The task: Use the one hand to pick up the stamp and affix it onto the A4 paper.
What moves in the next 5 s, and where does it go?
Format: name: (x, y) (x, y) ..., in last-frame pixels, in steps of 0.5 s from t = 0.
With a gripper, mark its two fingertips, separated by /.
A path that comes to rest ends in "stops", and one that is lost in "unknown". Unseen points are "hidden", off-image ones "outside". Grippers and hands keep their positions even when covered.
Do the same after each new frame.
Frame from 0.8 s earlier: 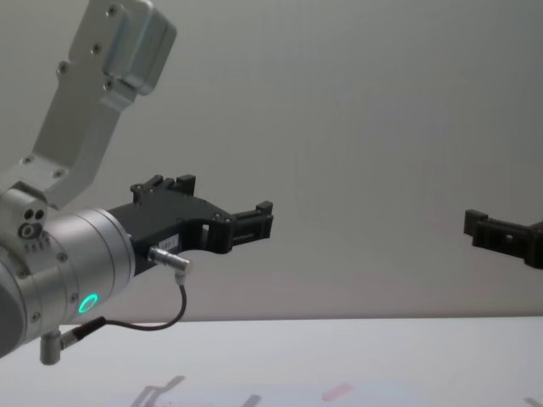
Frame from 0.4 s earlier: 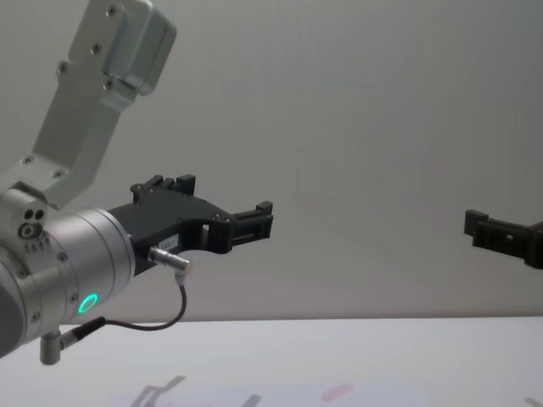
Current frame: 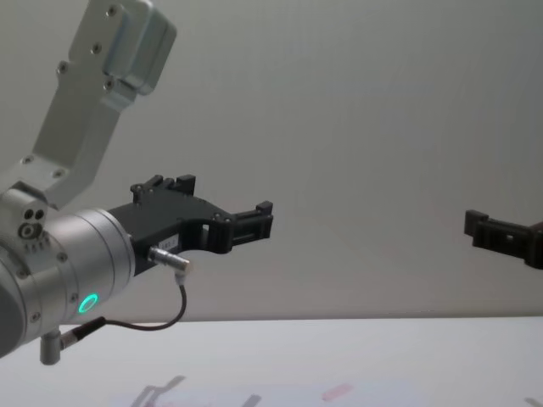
wooden stamp: hidden hidden hidden hidden hidden hidden hidden hidden hidden (507, 356) (417, 350)
right gripper: (471, 222)/(541, 202) (501, 236)/(541, 216) outside outside outside outside outside outside outside (502, 339)/(507, 331) (401, 333)/(418, 324)

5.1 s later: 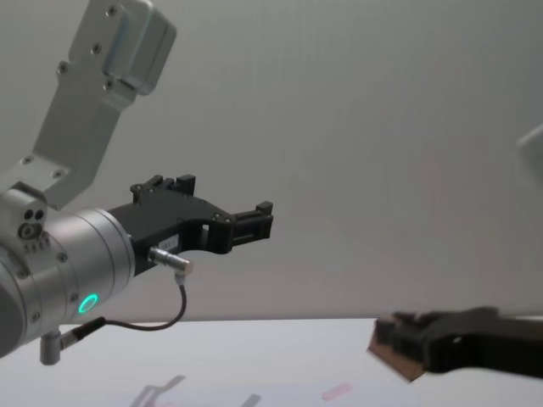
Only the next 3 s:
wooden stamp: (399, 349) (356, 405) (348, 405) (363, 325) (439, 270) hidden hidden
right gripper: (381, 332)/(400, 323) (339, 401)/(356, 391) (330, 405)/(347, 395) (345, 309)/(364, 302) (423, 252)/(441, 248) outside outside

